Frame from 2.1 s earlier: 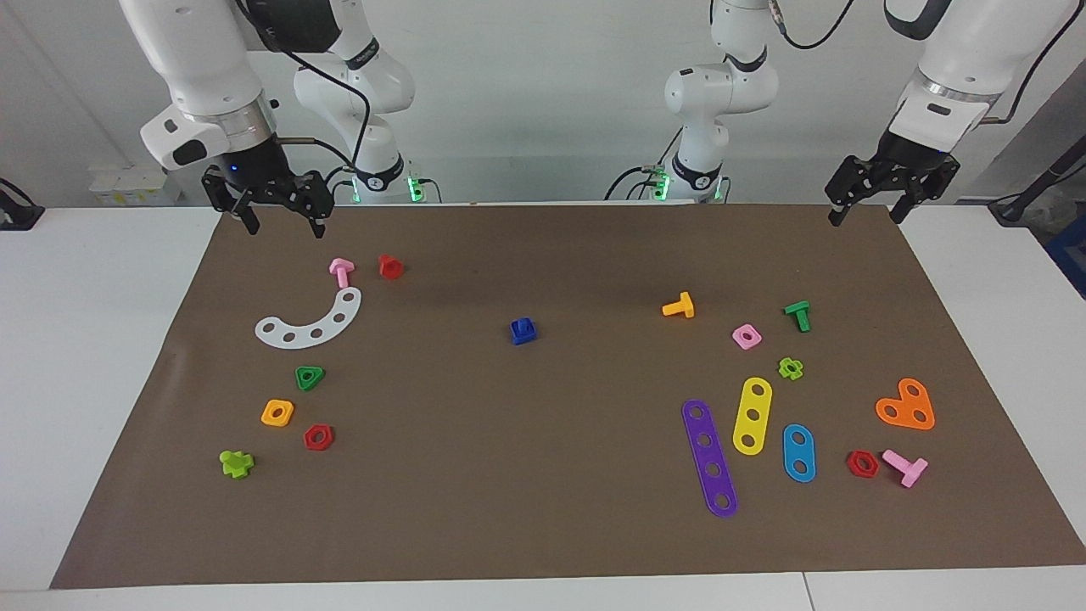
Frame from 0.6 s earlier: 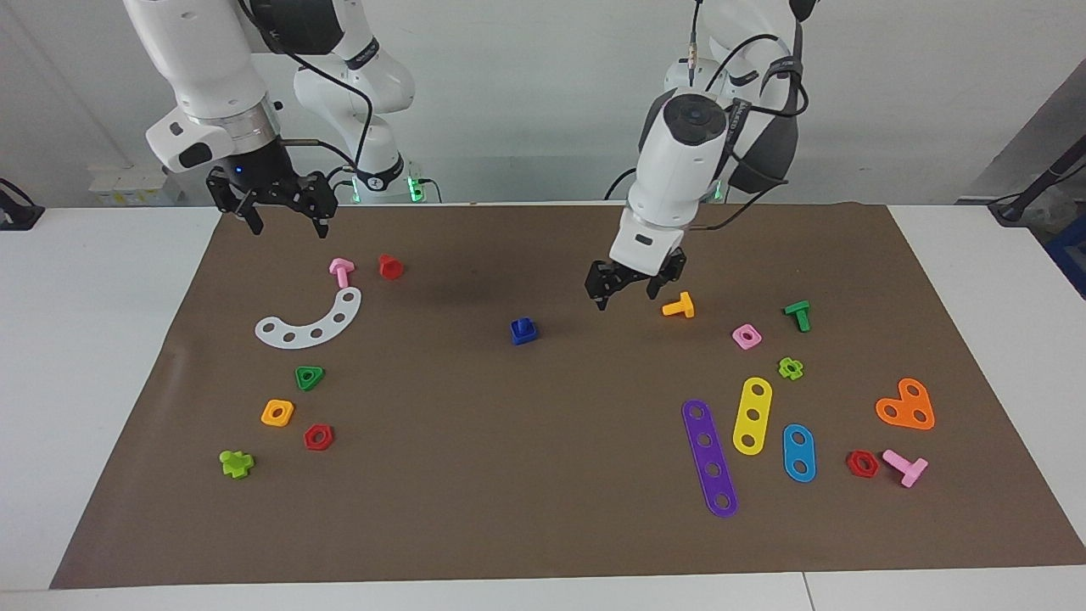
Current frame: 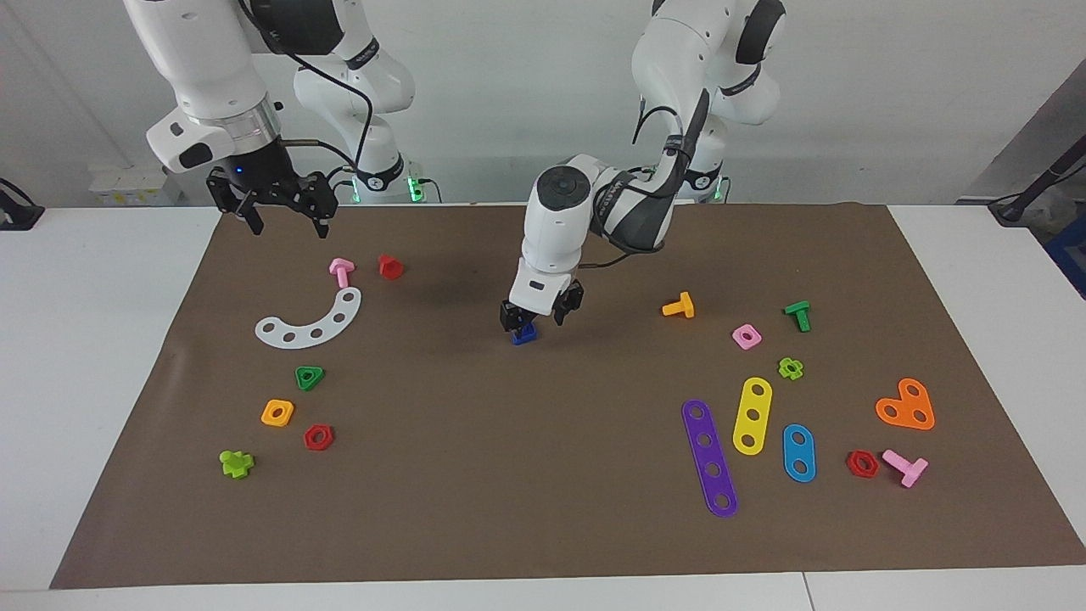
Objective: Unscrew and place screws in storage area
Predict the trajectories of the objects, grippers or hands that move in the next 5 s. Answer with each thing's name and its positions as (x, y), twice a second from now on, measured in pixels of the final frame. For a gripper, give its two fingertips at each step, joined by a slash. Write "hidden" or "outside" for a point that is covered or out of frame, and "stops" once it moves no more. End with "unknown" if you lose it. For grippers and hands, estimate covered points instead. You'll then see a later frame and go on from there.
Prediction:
blue square nut: (523, 329) (523, 329) (523, 329) (523, 326) (524, 324) (550, 325) (633, 356) (690, 361) stops
robot's left gripper: (519, 335)/(556, 322) (511, 342)/(545, 331) (505, 336)/(537, 326) (511, 335)/(531, 329) (512, 333)/(532, 326) (529, 328)/(550, 319) (635, 364)/(657, 355) (680, 361)/(702, 360) (681, 352)/(715, 354) (730, 348)/(776, 349) (810, 299)/(857, 296)
robot's right gripper: (261, 230)/(321, 233) (262, 230)/(322, 233) (262, 229)/(323, 233) (263, 229)/(323, 233) (263, 229)/(323, 233) (278, 230)/(338, 233) (339, 253)/(397, 252) (431, 302)/(483, 300) (487, 326)/(534, 324) (503, 328)/(541, 325) (510, 326)/(538, 324)

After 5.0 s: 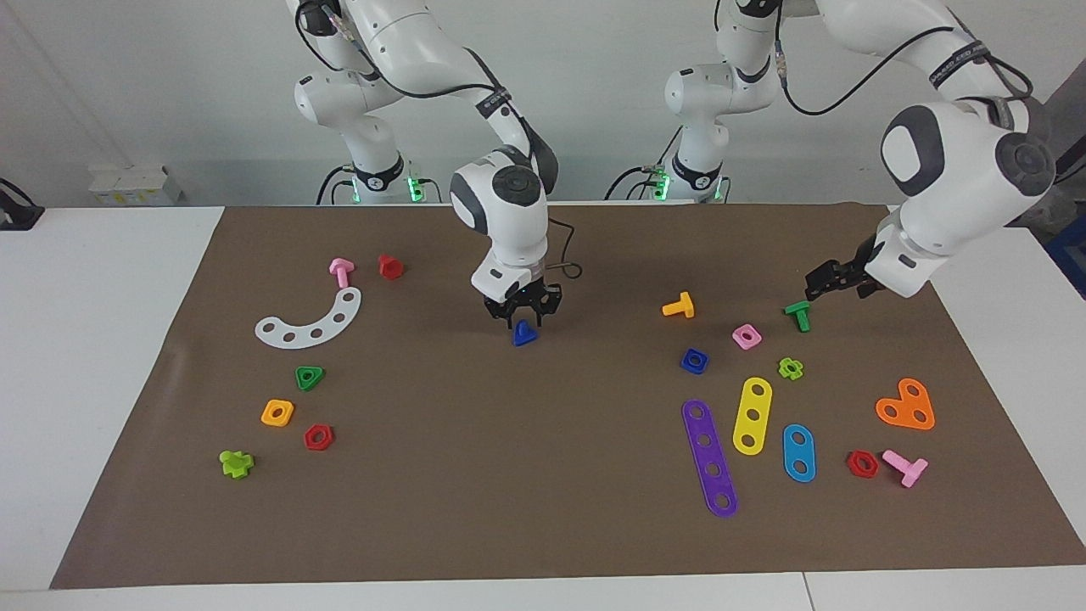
blue triangle-head screw: (524, 333) (511, 337) (457, 351) (384, 364) (357, 370) stops
robot's left gripper: (814, 294)/(862, 291) (851, 259)/(908, 256) (859, 241)/(917, 239) stops
robot's right gripper: (510, 326)/(537, 324) (516, 327)/(525, 327) (445, 343)/(454, 343) (367, 357)/(377, 357) (350, 362)/(359, 363) (324, 347)/(369, 349) (293, 289)/(348, 292) (269, 239)/(330, 243) (258, 220)/(322, 223) stops

